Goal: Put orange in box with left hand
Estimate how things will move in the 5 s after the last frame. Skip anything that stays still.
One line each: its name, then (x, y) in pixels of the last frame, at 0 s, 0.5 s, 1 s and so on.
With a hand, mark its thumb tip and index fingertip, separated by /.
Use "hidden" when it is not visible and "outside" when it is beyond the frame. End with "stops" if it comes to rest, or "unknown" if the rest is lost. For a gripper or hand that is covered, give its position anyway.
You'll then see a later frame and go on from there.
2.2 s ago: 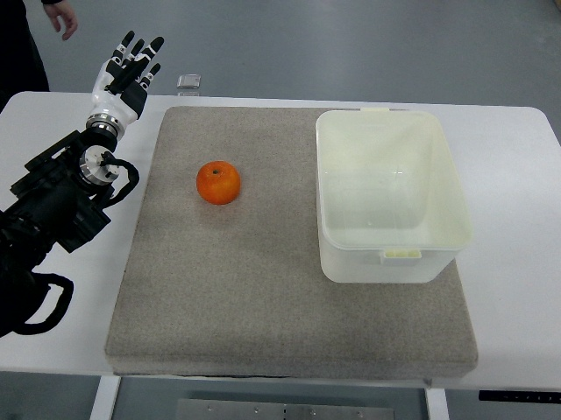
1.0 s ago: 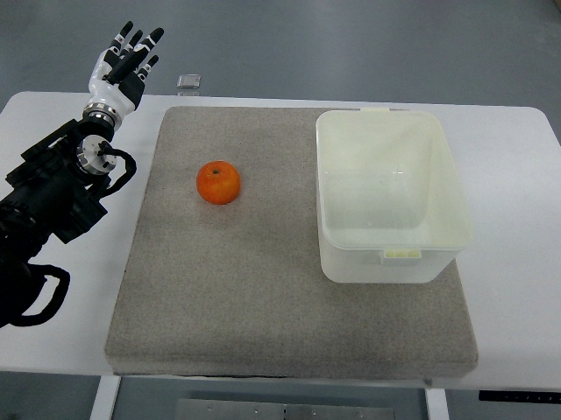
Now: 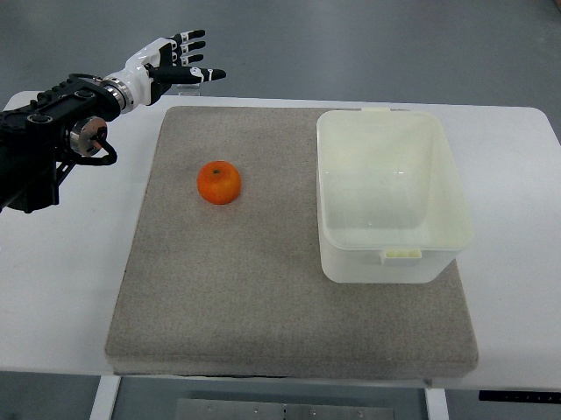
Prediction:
orange: (218, 183) (218, 183) (218, 183) (218, 183) (218, 183) (218, 183) (218, 183) (218, 183) (211, 191) (205, 171) (214, 119)
left robot hand: (224, 74)/(204, 32) (210, 108)/(220, 53) (205, 160)/(245, 108) (210, 181)/(258, 139) (201, 195)/(249, 156) (194, 206)/(243, 163) (195, 211)/(246, 168) (197, 214)/(248, 173) (201, 213)/(239, 187) (199, 194)/(232, 168) (210, 145)/(243, 114)

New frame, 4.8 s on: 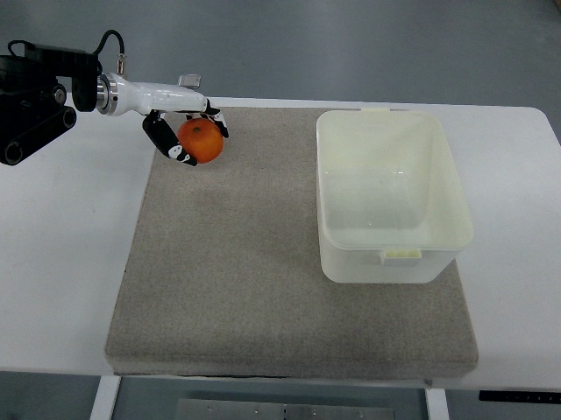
orange: (200, 140) (236, 89) (301, 102) (356, 131) (395, 166) (391, 183) (385, 177) (373, 184) (363, 184) (359, 182) (358, 180)
left robot hand: (195, 165)/(227, 136) (231, 118)/(266, 83) (292, 132)/(333, 98) (344, 161)/(391, 129) (381, 195)/(432, 168) (378, 211)/(426, 184) (374, 205)/(418, 177) (367, 209)/(427, 171) (365, 181)/(425, 139) (303, 132)/(351, 84) (235, 93)/(261, 42)

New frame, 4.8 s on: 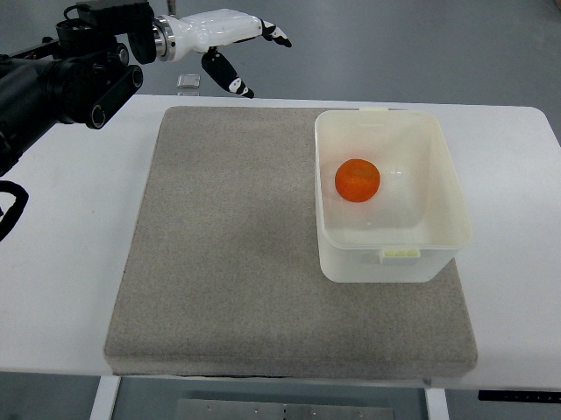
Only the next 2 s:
left robot hand: (252, 96)/(290, 45) (206, 87)/(212, 37) (160, 78)/(133, 28) (168, 77)/(136, 41) (176, 76)/(140, 55)

